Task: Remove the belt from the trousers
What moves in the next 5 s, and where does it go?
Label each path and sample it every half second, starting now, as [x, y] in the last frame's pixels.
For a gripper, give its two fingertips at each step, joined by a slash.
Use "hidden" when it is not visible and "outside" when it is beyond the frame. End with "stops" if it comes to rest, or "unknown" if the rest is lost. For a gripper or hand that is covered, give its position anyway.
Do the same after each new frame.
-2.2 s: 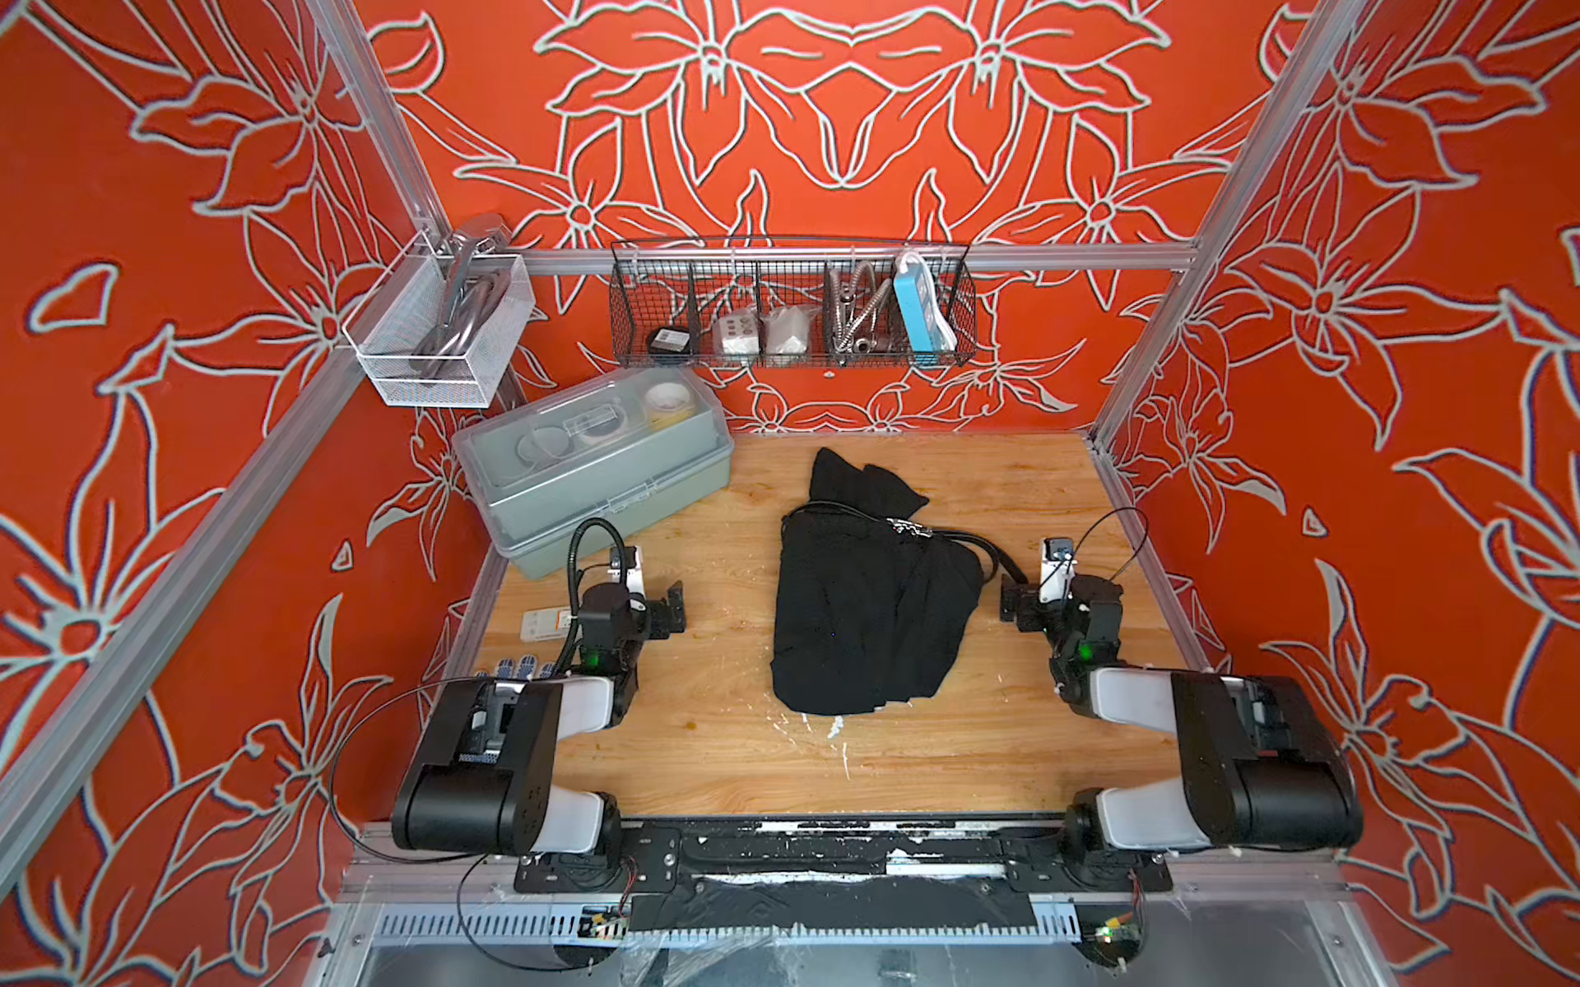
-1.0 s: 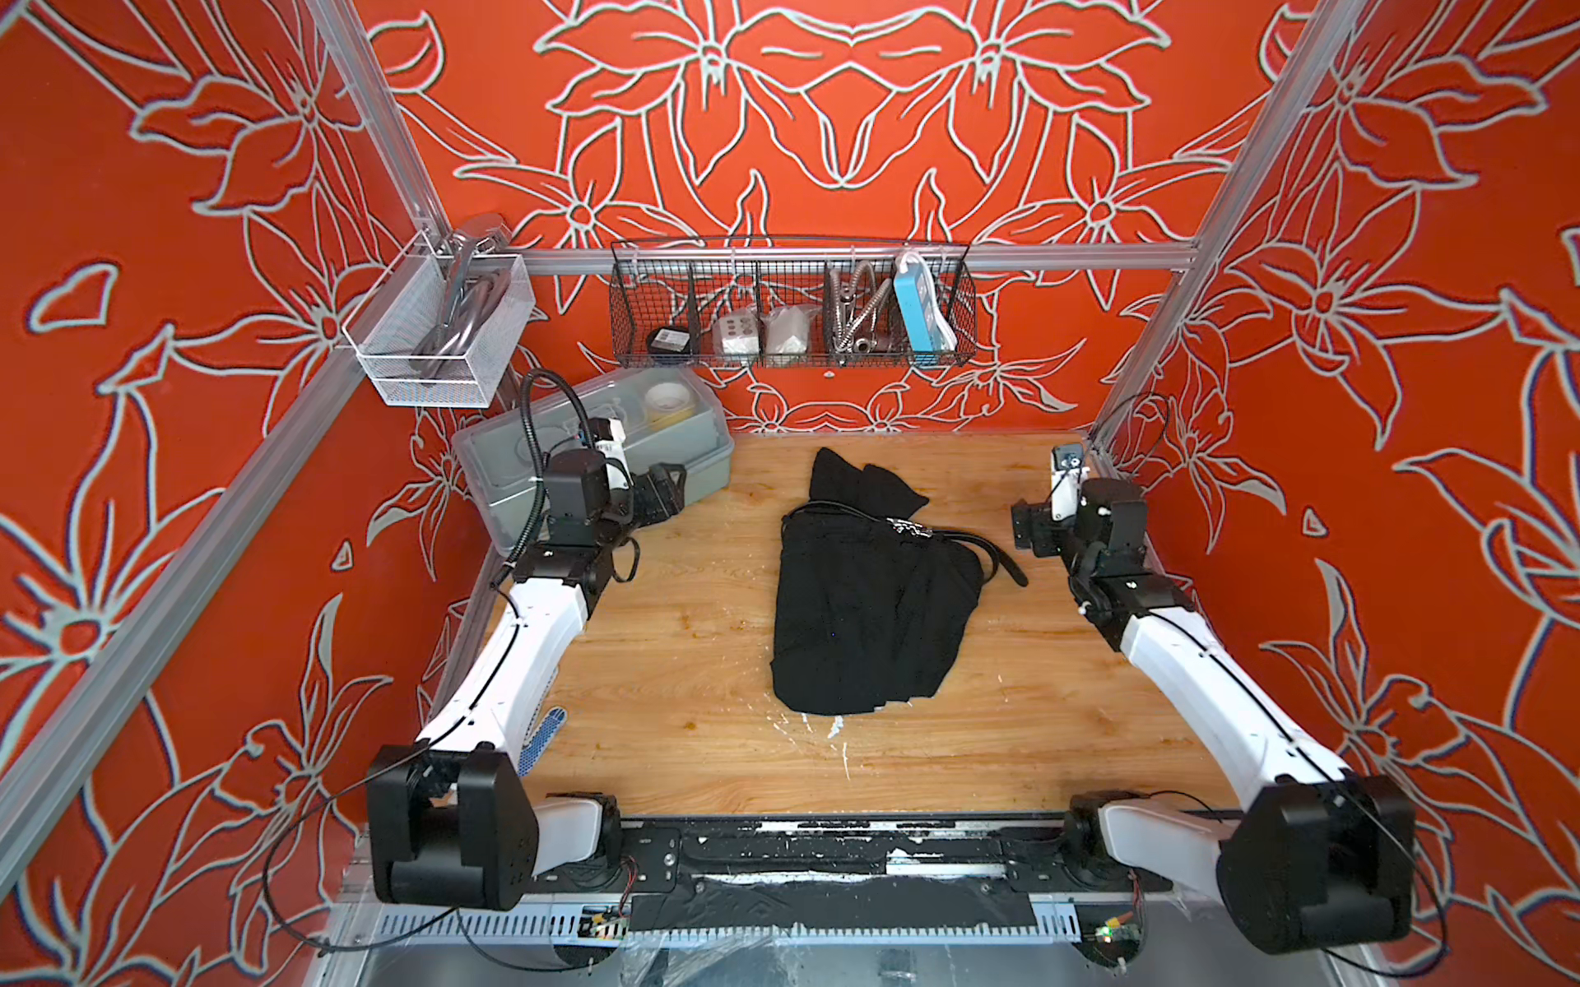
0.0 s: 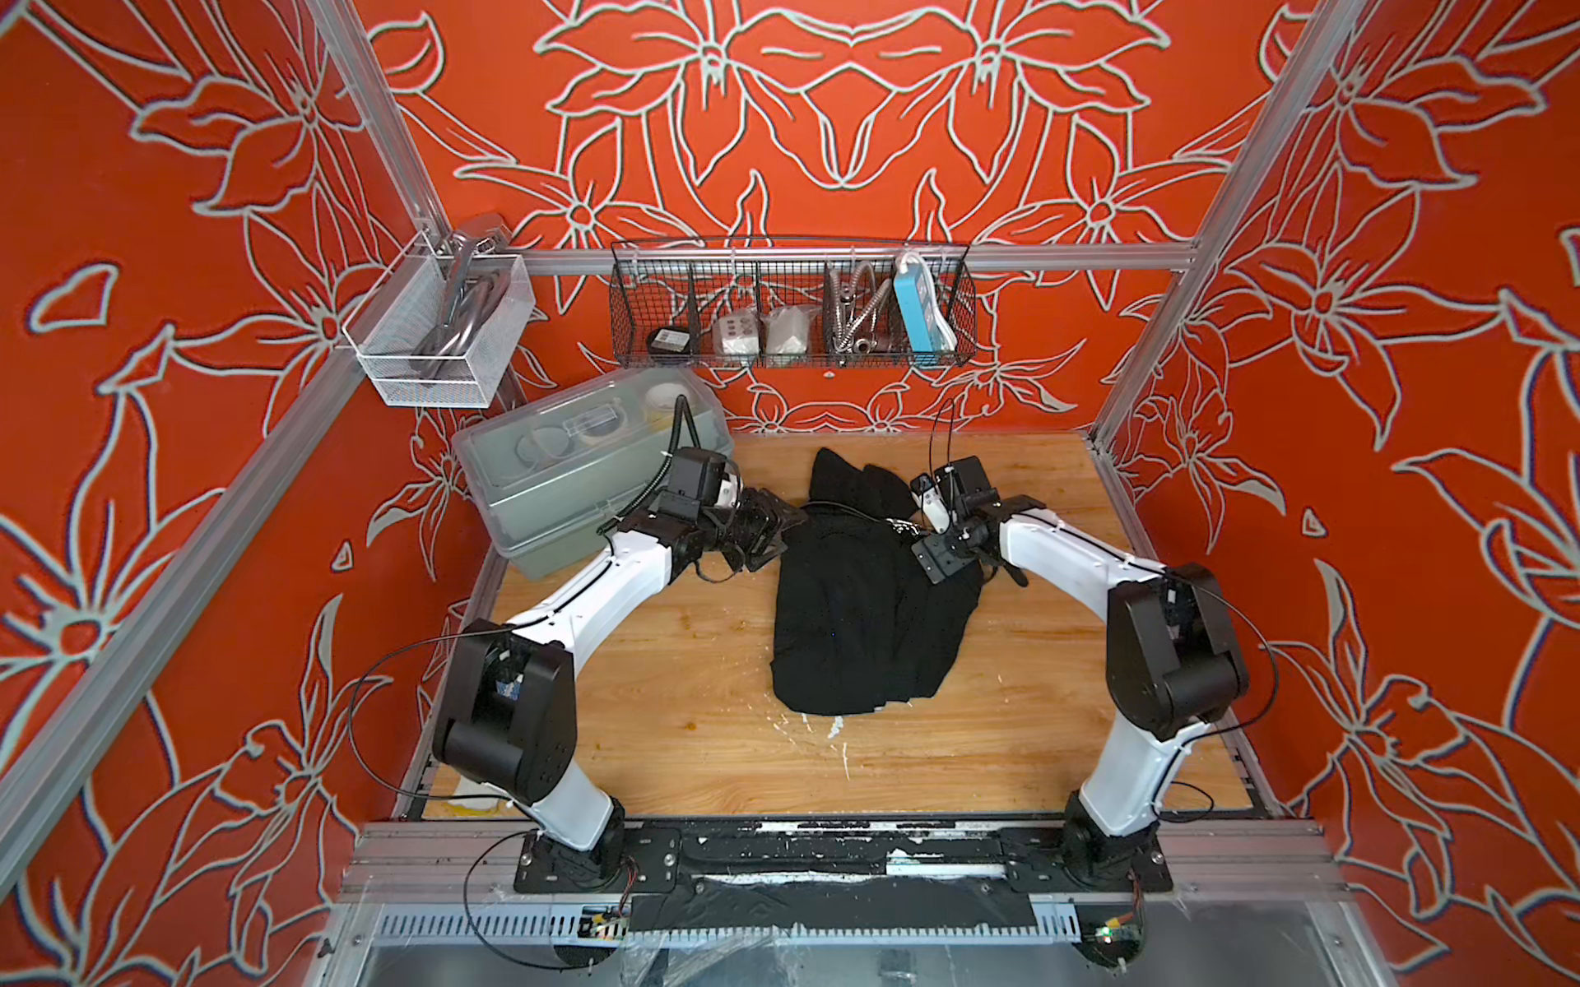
black trousers: [869, 592] [869, 592] [869, 592] [881, 592] [896, 592] [884, 604] [862, 610] [841, 612] [829, 612] stops
dark leather belt: [911, 531] [911, 531] [911, 531] [943, 535] [983, 540] [971, 579] [949, 590] [928, 590] [918, 591] stops
left gripper: [805, 523]/[795, 508] [809, 524]/[802, 507] [814, 525]/[808, 506] [830, 510]/[825, 495] [849, 491]/[844, 481] [877, 509]/[872, 499] [888, 508]/[883, 498] [888, 513]/[883, 503] [877, 535]/[873, 526] [860, 546]/[858, 537] [852, 552]/[851, 542]
right gripper: [918, 565]/[933, 580] [913, 552]/[928, 565] [907, 538]/[922, 551] [944, 538]/[955, 549] [992, 540]/[997, 550] [977, 572]/[982, 581] [955, 584]/[960, 594] [934, 589]/[939, 599] [920, 593]/[925, 603] stops

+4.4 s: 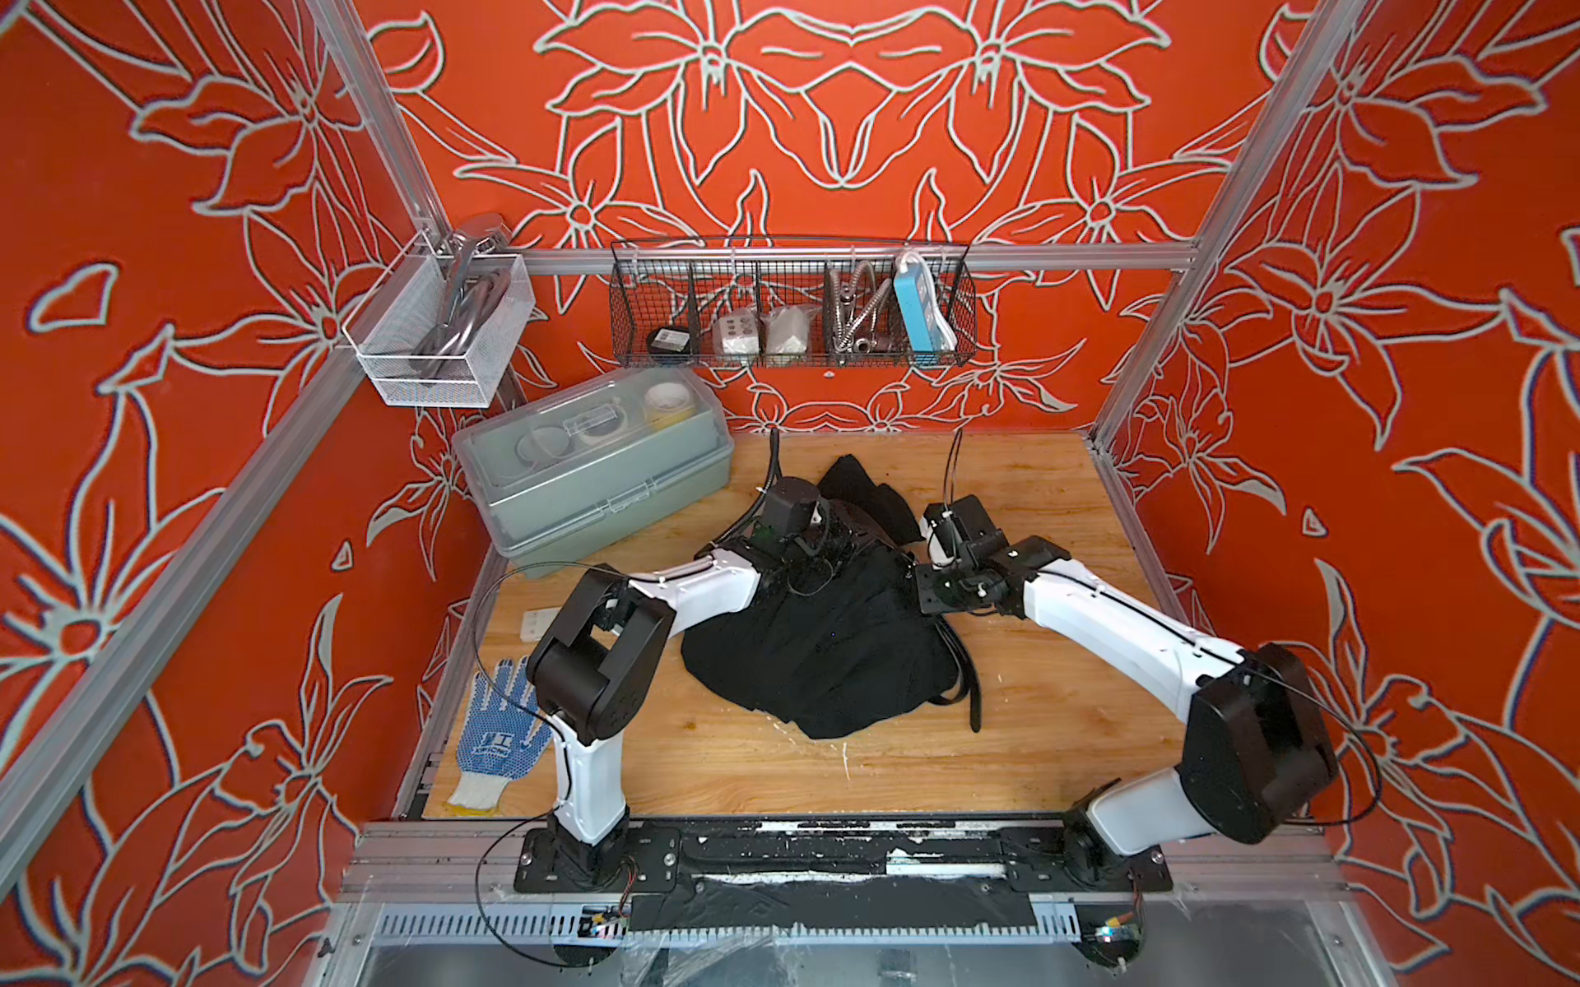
left gripper: [862, 545]/[859, 535] [853, 551]/[852, 541] [847, 555]/[847, 545] [847, 555]/[847, 545] [847, 555]/[847, 545] [852, 525]/[852, 514] [861, 474]/[861, 463] [870, 482]/[872, 470] [861, 525]/[867, 513] [853, 539]/[860, 529] [849, 538]/[857, 528]

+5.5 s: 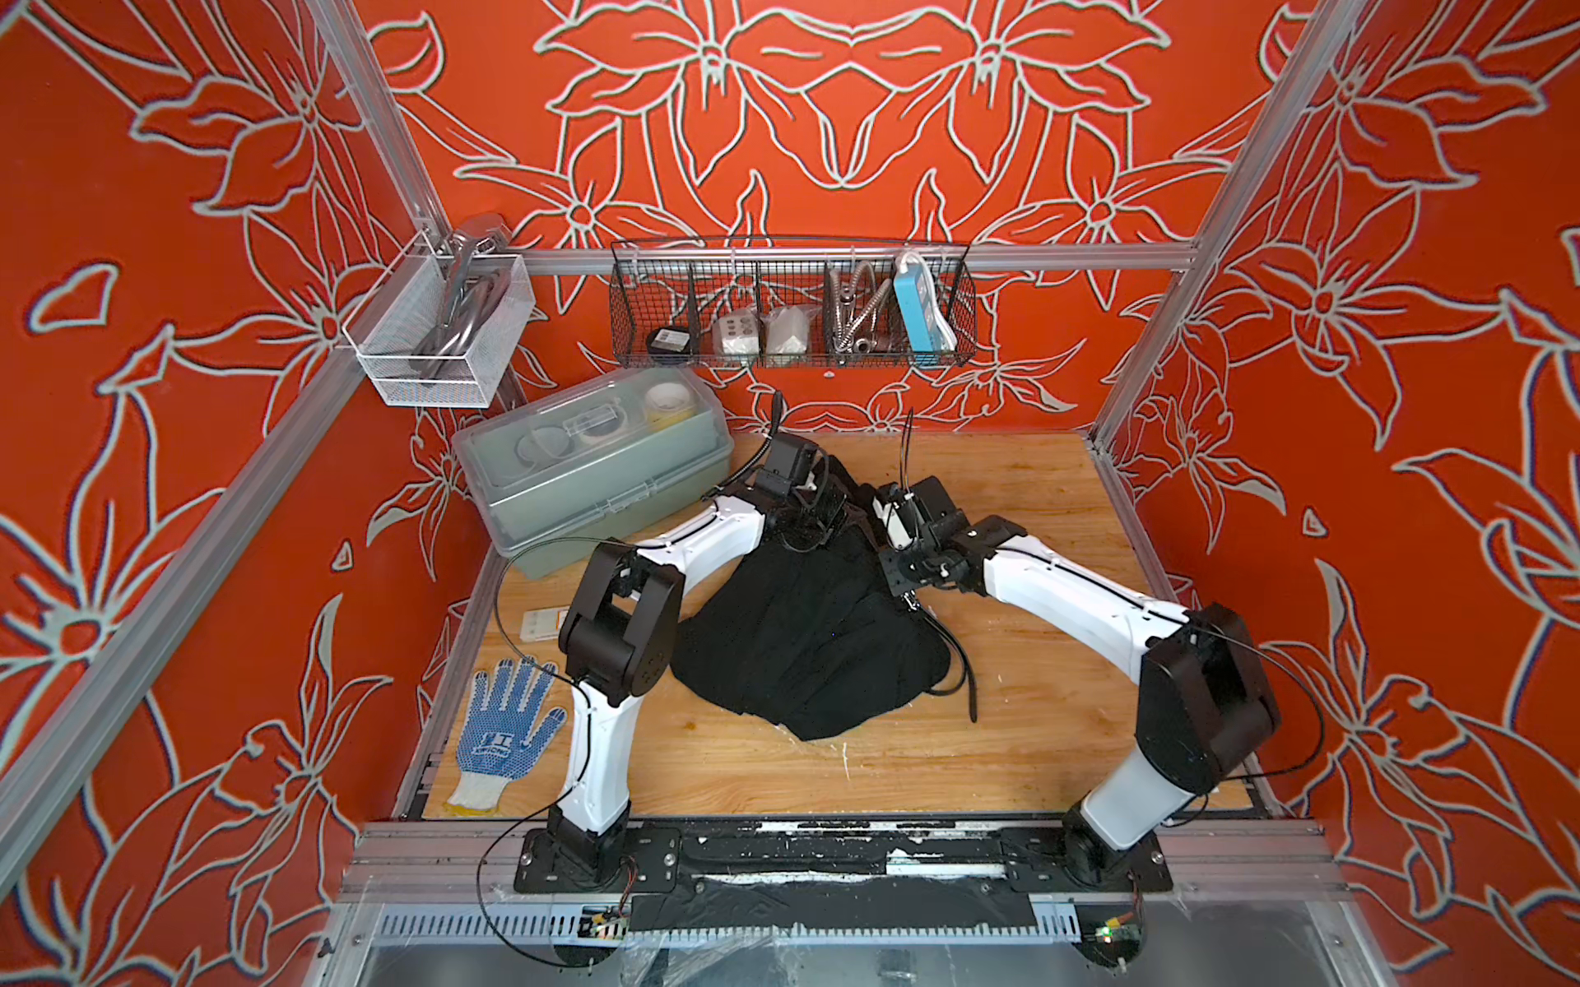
black trousers: [810, 609] [802, 607] [805, 617] [805, 617] [805, 617] [805, 617] [803, 609] [797, 580] [791, 580] [784, 583] [778, 588]
dark leather belt: [904, 592] [894, 582] [904, 614] [904, 614] [904, 614] [904, 614] [900, 604] [886, 563] [880, 564] [871, 567] [863, 569]
left gripper: [837, 531]/[844, 521] [827, 518]/[834, 508] [827, 555]/[834, 545] [827, 553]/[834, 543] [827, 553]/[834, 543] [827, 552]/[834, 542] [831, 536]/[839, 526] [848, 480]/[856, 470] [831, 497]/[838, 487] [812, 507]/[820, 497] [800, 508]/[807, 498]
right gripper: [889, 582]/[899, 592] [881, 572]/[891, 582] [888, 597]/[898, 609] [886, 595]/[896, 607] [886, 594]/[896, 607] [886, 593]/[896, 605] [885, 586]/[893, 596] [881, 553]/[888, 563] [873, 556]/[880, 566] [865, 559]/[872, 569] [857, 562]/[865, 571]

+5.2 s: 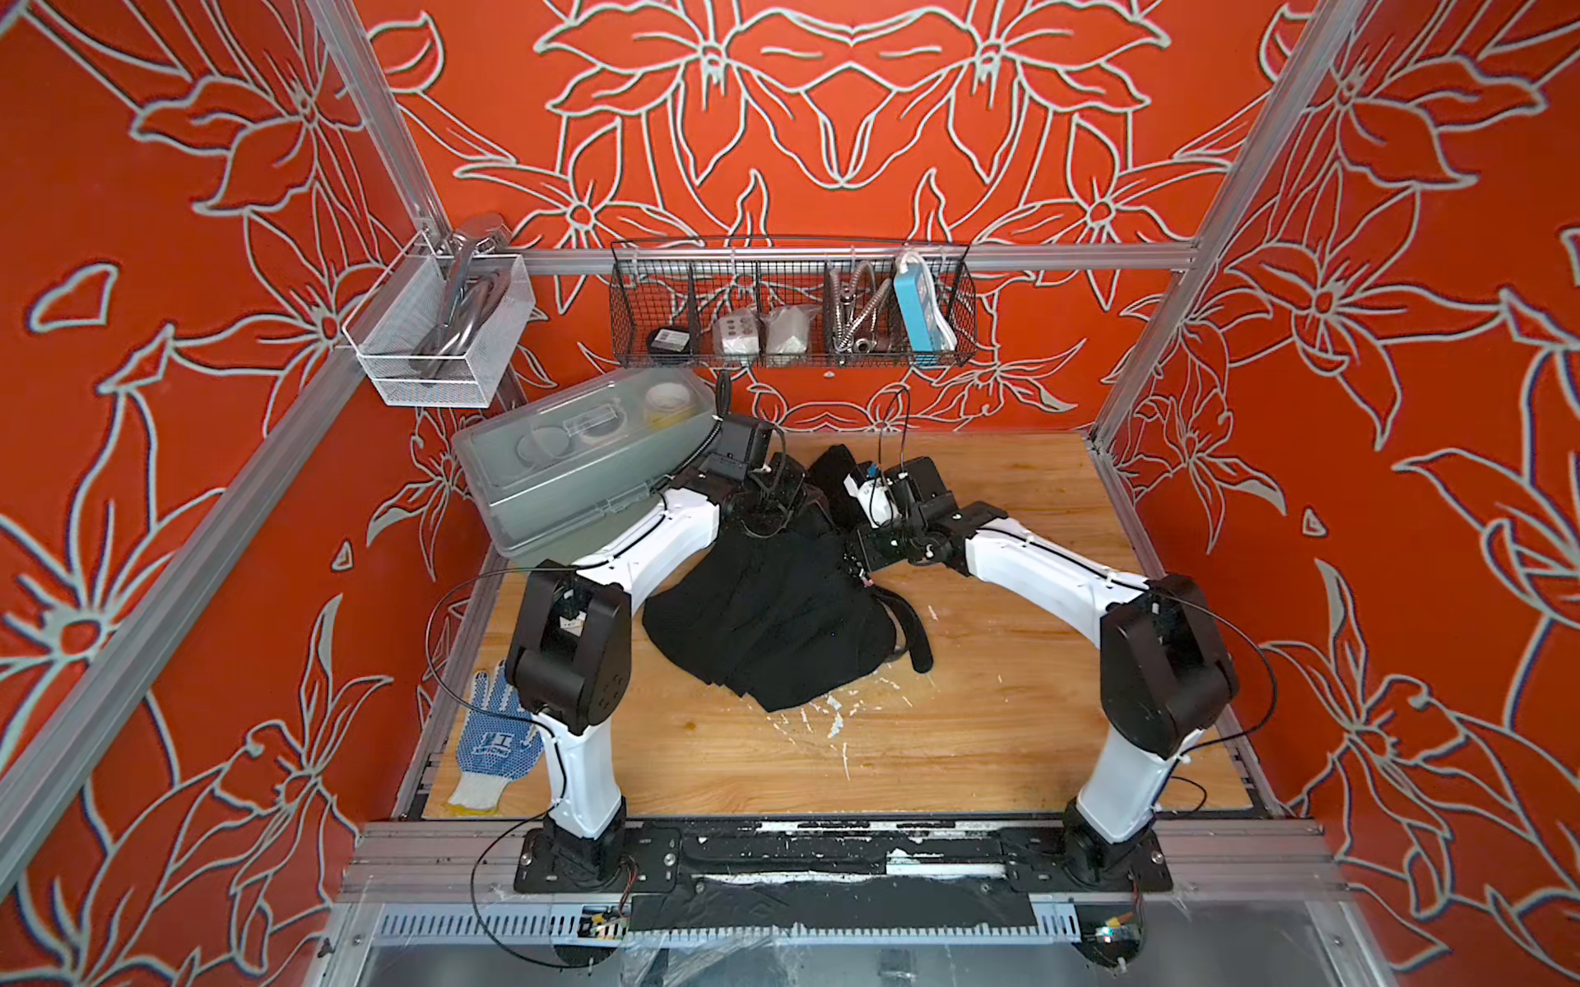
dark leather belt: [859, 570] [866, 590] [874, 609] stops
left gripper: [795, 508]/[802, 498] [802, 526]/[810, 516] [810, 543]/[817, 533] stops
right gripper: [854, 563]/[862, 572] [863, 577]/[871, 590] [872, 592]/[881, 607] [871, 575]/[883, 592] stops

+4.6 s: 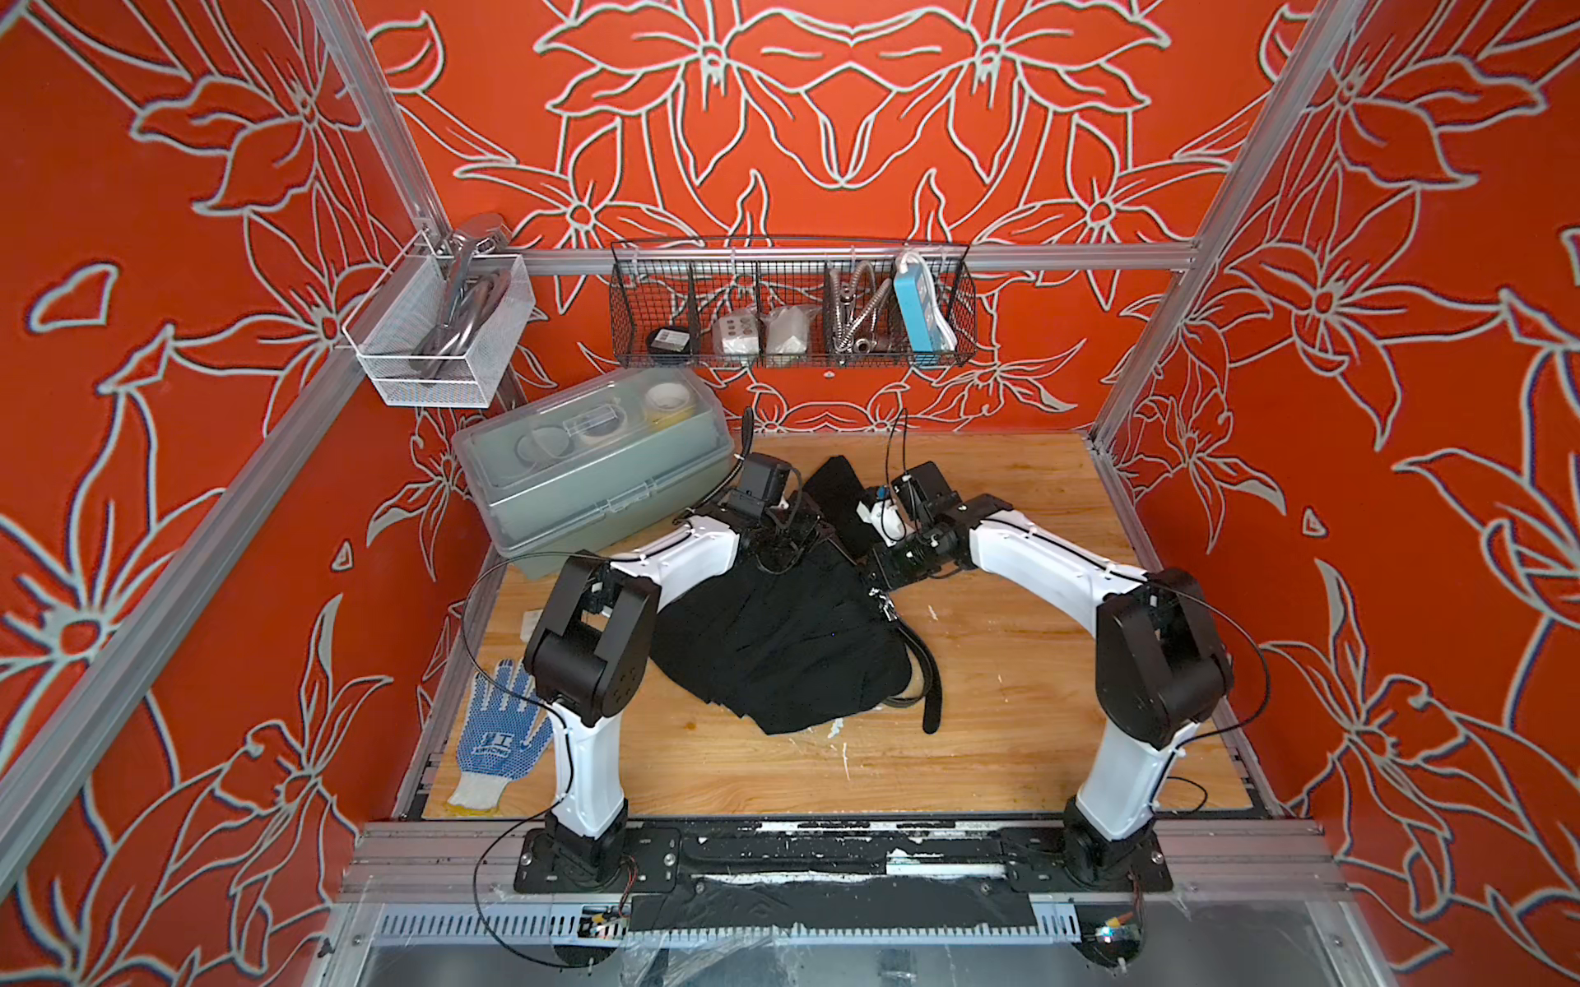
black trousers: [778, 609] [778, 609] [780, 607] [784, 599] [784, 580] [785, 579] [795, 598] [808, 600] stops
dark leather belt: [874, 607] [874, 607] [878, 603] [881, 586] [876, 557] [875, 554] [891, 594] [901, 609] stops
left gripper: [810, 543]/[817, 533] [810, 543]/[817, 533] [816, 535]/[823, 525] [825, 517]/[832, 507] [826, 493]/[833, 484] [818, 504]/[826, 494] [828, 537]/[835, 528] [853, 545]/[861, 535] [861, 542]/[872, 532] stops
right gripper: [876, 580]/[884, 590] [876, 580]/[884, 590] [876, 578]/[884, 588] [876, 566]/[884, 575] [875, 547]/[882, 557] [876, 549]/[884, 559] [889, 575]/[897, 585] [899, 587]/[908, 597] stops

